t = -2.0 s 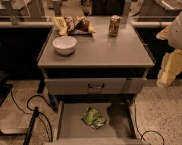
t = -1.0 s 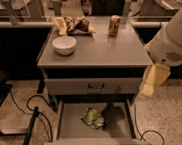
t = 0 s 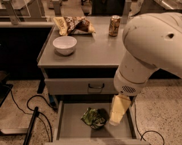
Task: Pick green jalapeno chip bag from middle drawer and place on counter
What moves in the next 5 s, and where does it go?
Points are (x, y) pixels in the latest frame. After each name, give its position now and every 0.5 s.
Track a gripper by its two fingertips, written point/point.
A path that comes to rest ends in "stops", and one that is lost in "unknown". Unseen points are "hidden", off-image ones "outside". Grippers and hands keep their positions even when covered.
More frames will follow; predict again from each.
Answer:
robot gripper: (113, 124)/(121, 80) (108, 129)/(117, 90) (106, 132)/(116, 97) (105, 132)/(116, 100) (102, 131)/(114, 101) (99, 130)/(112, 103) (98, 131)/(111, 105) (98, 134)/(111, 109) (96, 132)/(109, 109) (95, 131)/(108, 109) (94, 130)/(107, 110)

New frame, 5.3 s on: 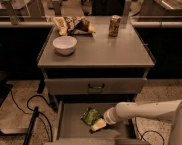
green jalapeno chip bag: (94, 118) (94, 118) (94, 118) (94, 118) (93, 118) (93, 118) (93, 117) (96, 115) (99, 113) (103, 112) (104, 111)
robot gripper: (93, 130)/(106, 110) (91, 129)/(105, 110) (90, 129)/(104, 110) (92, 127)/(101, 113) (95, 122)/(98, 116) (96, 121)/(97, 116) (96, 120)/(97, 115) (100, 118)/(101, 112) (104, 116)/(105, 109) (108, 115)/(109, 107) (109, 113)/(109, 105)

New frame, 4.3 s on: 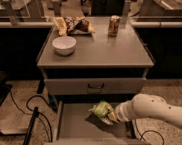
green jalapeno chip bag: (103, 113) (103, 111) (109, 107) (115, 102) (119, 98) (123, 82) (125, 72) (124, 64) (118, 56) (111, 51) (105, 50)
robot gripper: (108, 115)/(108, 107) (108, 114)/(109, 106) (114, 110)/(115, 101) (121, 106)/(121, 96) (125, 102)/(125, 92) (129, 87)/(131, 77) (131, 77)/(133, 66) (130, 69)/(132, 58) (123, 59)/(125, 50) (116, 53)/(117, 44) (110, 52)/(111, 43)

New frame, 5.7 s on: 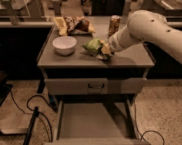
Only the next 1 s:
robot gripper: (102, 50)/(102, 42) (100, 52)/(102, 41) (98, 54)/(102, 41)

